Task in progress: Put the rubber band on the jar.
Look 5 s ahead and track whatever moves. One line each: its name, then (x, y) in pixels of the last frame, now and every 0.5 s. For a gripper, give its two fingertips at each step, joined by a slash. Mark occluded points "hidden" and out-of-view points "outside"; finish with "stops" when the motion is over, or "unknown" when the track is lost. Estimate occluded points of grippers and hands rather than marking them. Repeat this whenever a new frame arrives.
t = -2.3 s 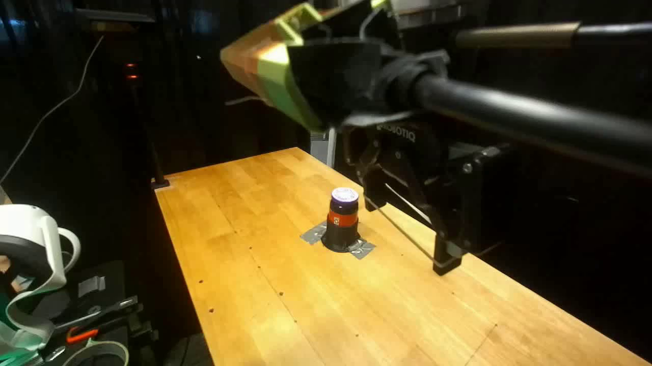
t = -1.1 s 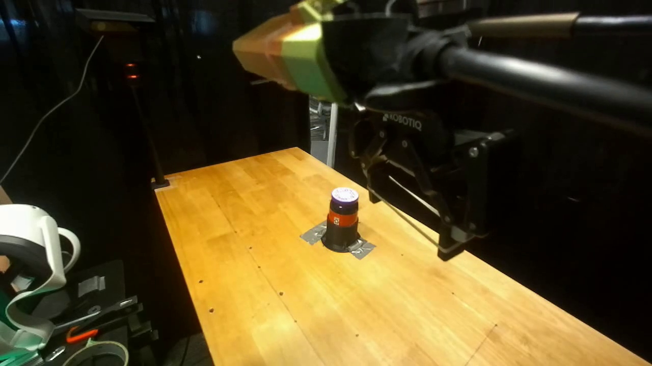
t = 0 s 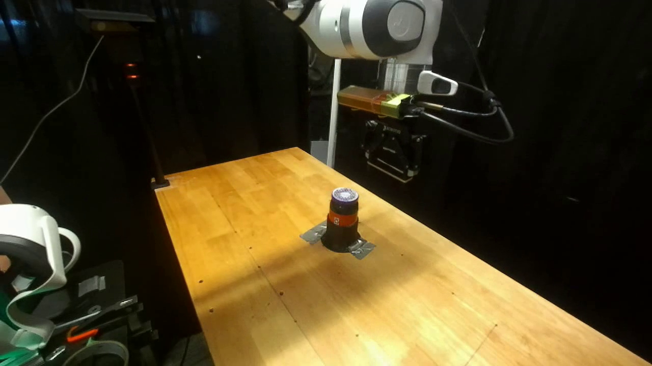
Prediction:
tan rubber band: (390, 170) (370, 184) (366, 199) (363, 201) (361, 202) (361, 200) (362, 199) (354, 201) (349, 201) (346, 203) (342, 205)
gripper: (406, 187)/(374, 171) (383, 197)/(357, 183) (373, 214)/(350, 197) (363, 218)/(341, 201) (375, 211)/(353, 194) (382, 205)/(360, 188) (374, 208)/(351, 191) (363, 215)/(341, 198) (358, 216)/(336, 198) (352, 220)/(331, 200) (350, 222)/(330, 200)

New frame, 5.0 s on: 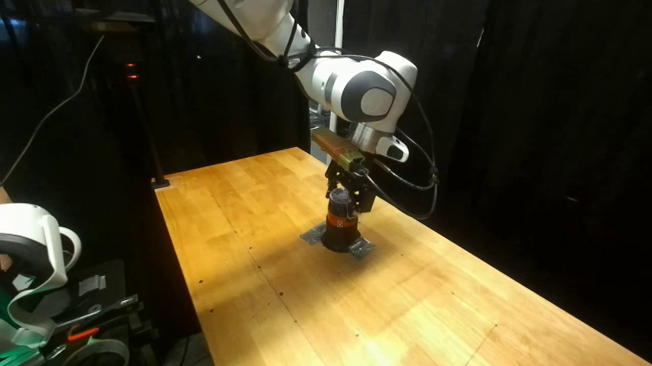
gripper: (350, 222)/(330, 200) (352, 222)/(331, 201) (354, 221)/(330, 203) (356, 217)/(330, 202) (353, 217)/(327, 203) (349, 221)/(323, 206) (342, 220)/(327, 211) (347, 215)/(345, 213) (352, 211)/(349, 209) (351, 199)/(349, 197) (353, 176)/(350, 174)

